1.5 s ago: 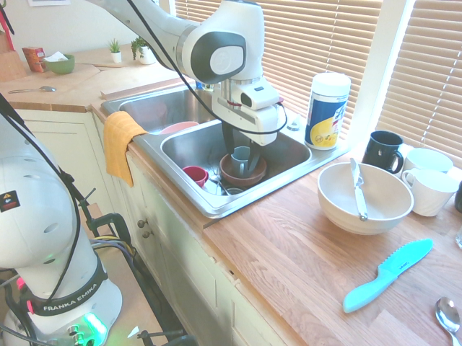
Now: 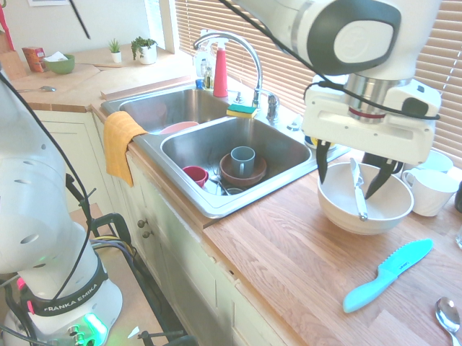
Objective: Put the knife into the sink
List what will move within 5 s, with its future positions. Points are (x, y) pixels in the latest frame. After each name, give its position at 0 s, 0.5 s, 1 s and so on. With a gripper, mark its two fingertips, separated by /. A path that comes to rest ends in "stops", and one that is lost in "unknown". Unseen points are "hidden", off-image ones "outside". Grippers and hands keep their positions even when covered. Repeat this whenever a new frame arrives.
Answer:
silver table knife: (358, 190) (358, 190) (360, 190) (365, 191) (371, 186) (352, 165) (306, 126) (260, 143) (250, 164) (247, 175) (244, 186)
gripper: (365, 196)/(322, 182) (395, 209)/(352, 194) (395, 209)/(352, 194) (384, 209)/(356, 199) (373, 206)/(365, 203) (361, 176)/(357, 174) (297, 136)/(295, 135) (261, 151)/(260, 149) (247, 172)/(246, 171) (245, 188)/(244, 187) (243, 193)/(242, 192)

